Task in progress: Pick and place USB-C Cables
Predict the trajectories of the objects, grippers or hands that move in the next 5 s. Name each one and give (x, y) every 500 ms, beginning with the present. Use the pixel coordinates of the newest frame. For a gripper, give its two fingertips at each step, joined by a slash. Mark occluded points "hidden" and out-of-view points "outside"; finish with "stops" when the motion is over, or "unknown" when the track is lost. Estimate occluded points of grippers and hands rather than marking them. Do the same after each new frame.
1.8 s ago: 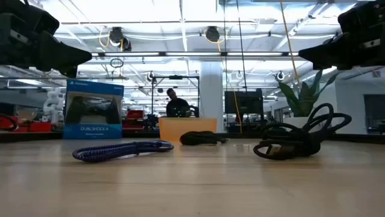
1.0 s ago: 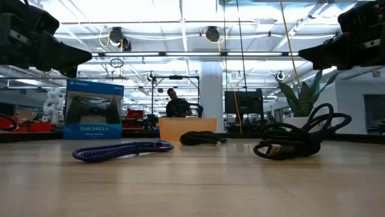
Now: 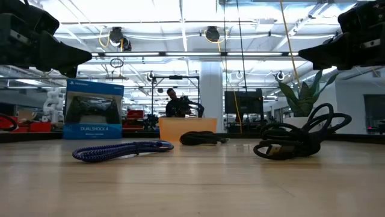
robot's left gripper: (90, 57)/(88, 55) (90, 57)/(88, 55) (90, 56)/(88, 55) (90, 56)/(88, 55) (90, 56)/(88, 55) (90, 56)/(88, 55) (90, 56)/(88, 55) (90, 54)/(89, 53) (89, 10)/(87, 7) outside outside
robot's right gripper: (300, 70)/(300, 70) (299, 69)/(299, 69) (299, 66)/(299, 66) (302, 21)/(302, 21) outside outside outside outside outside outside outside

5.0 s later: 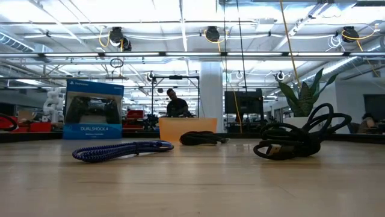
robot's left gripper: outside outside outside outside outside outside outside (125, 14)/(125, 12) (139, 43)/(140, 42) (153, 74)/(155, 73) (149, 99)/(152, 100)
robot's right gripper: outside outside outside outside outside outside outside (270, 43)/(270, 43) stops

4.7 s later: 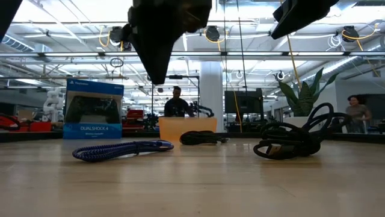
purple braided cable: (122, 151) (122, 151) (121, 151) (121, 151) (123, 151) (127, 150) (131, 150) (131, 66) (120, 3) hidden hidden
robot's left gripper: (156, 83)/(158, 83) (143, 106)/(149, 107) (124, 133)/(136, 137) (128, 150)/(141, 155) (128, 151)/(140, 155) (139, 154)/(140, 155) (138, 153)/(139, 153) (137, 69)/(138, 68) (94, 3)/(95, 1) outside outside
robot's right gripper: (270, 44)/(270, 44) (269, 44)/(269, 44) (269, 43)/(269, 43) (265, 38)/(265, 38) (265, 38)/(265, 38) (274, 34)/(274, 34) (290, 23)/(290, 23) (293, 24)/(293, 24) (293, 23)/(293, 23) (290, 20)/(290, 20) (290, 24)/(290, 24)

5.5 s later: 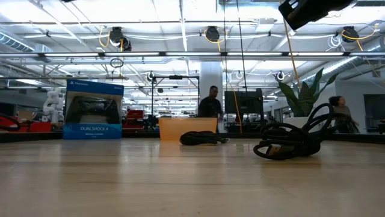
purple braided cable: hidden (91, 1) (122, 4) (162, 5) (182, 33) (190, 72) (189, 101) (188, 118) (184, 125) hidden hidden
robot's left gripper: outside outside (133, 1)/(133, 1) outside (185, 34)/(186, 34) (191, 75)/(192, 74) (191, 109)/(192, 109) (189, 119)/(190, 119) (188, 128)/(188, 128) (187, 128)/(188, 128) (190, 87)/(191, 86)
robot's right gripper: (286, 29)/(286, 29) (260, 30)/(260, 30) (252, 12)/(252, 12) (252, 13)/(252, 13) (256, 21)/(256, 21) (252, 28)/(252, 28) (255, 41)/(255, 41) (255, 40)/(255, 40) (254, 40)/(254, 40) (254, 40)/(254, 40) (251, 36)/(251, 36)

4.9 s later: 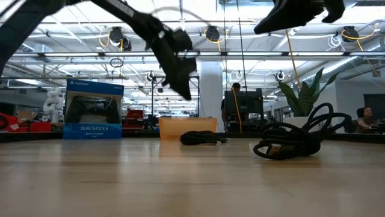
loosely bundled black cable: (301, 135) (301, 135) (301, 135) (301, 135) (301, 135) (301, 135) (301, 135) (302, 135) (304, 135) (306, 136) (320, 136)
robot's left gripper: (190, 99)/(191, 99) (179, 33)/(180, 32) (157, 10)/(157, 7) (154, 5)/(154, 2) stops
robot's right gripper: (253, 38)/(253, 38) (247, 28)/(247, 28) outside outside outside (264, 22)/(264, 22) (271, 18)/(270, 20) (310, 45)/(297, 56) (332, 102)/(310, 111) (346, 128)/(323, 134) (353, 157)/(327, 158)

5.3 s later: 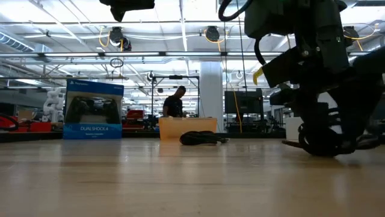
loosely bundled black cable: (330, 136) (332, 137) (329, 136) (319, 135) (321, 136) (327, 137) (316, 136) (294, 114) (273, 67) (261, 37) (260, 31)
robot's right gripper: (346, 160)/(320, 159) (335, 141)/(309, 142) (324, 166)/(298, 162) (326, 163)/(307, 161) (313, 152)/(294, 147) (313, 155)/(293, 150) (311, 170)/(307, 168) (306, 153)/(305, 153) (280, 93)/(279, 94) (272, 55)/(271, 56) (275, 50)/(274, 51)

